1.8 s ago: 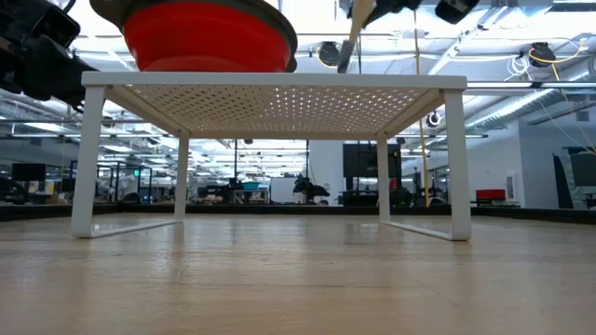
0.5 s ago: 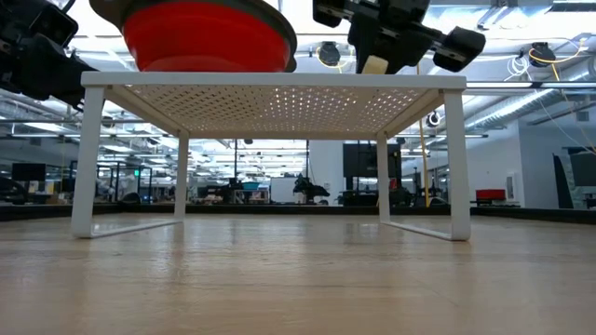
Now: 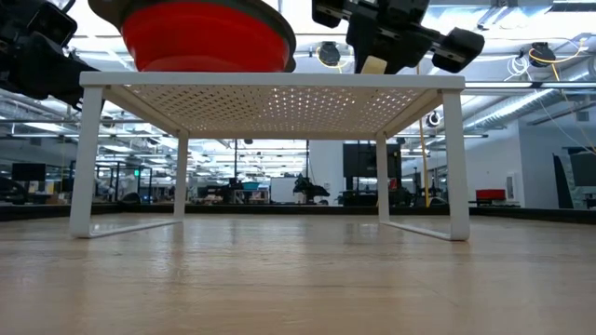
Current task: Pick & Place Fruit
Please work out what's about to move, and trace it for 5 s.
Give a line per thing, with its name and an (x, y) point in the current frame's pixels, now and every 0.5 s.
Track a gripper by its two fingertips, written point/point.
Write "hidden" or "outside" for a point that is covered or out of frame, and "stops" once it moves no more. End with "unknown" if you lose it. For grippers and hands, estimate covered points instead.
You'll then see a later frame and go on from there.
left gripper: (104, 80)/(108, 77) (104, 80)/(108, 77) (104, 80)/(108, 77) (104, 82)/(107, 79) (99, 89)/(103, 86) stops
right gripper: (357, 81)/(372, 82) (350, 82)/(377, 83) (356, 67)/(374, 68) (354, 49)/(363, 50) outside outside outside outside outside (509, 30)/(511, 33) (523, 43)/(525, 47)

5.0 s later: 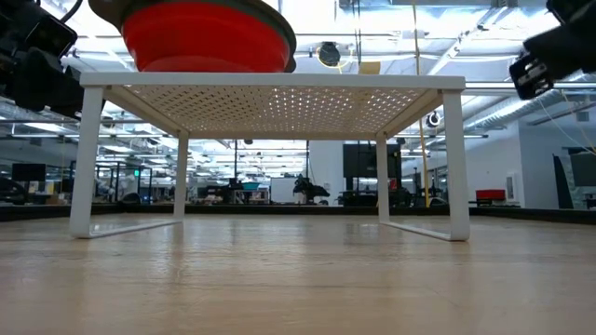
left gripper: (95, 89)/(99, 87) (95, 89)/(99, 87) (96, 89)/(100, 86) (99, 85)/(103, 82) (107, 74)/(110, 71) (109, 76)/(113, 73) stops
right gripper: (523, 43)/(525, 47) (519, 51)/(521, 55) (499, 65)/(501, 69) (495, 72)/(497, 76) stops

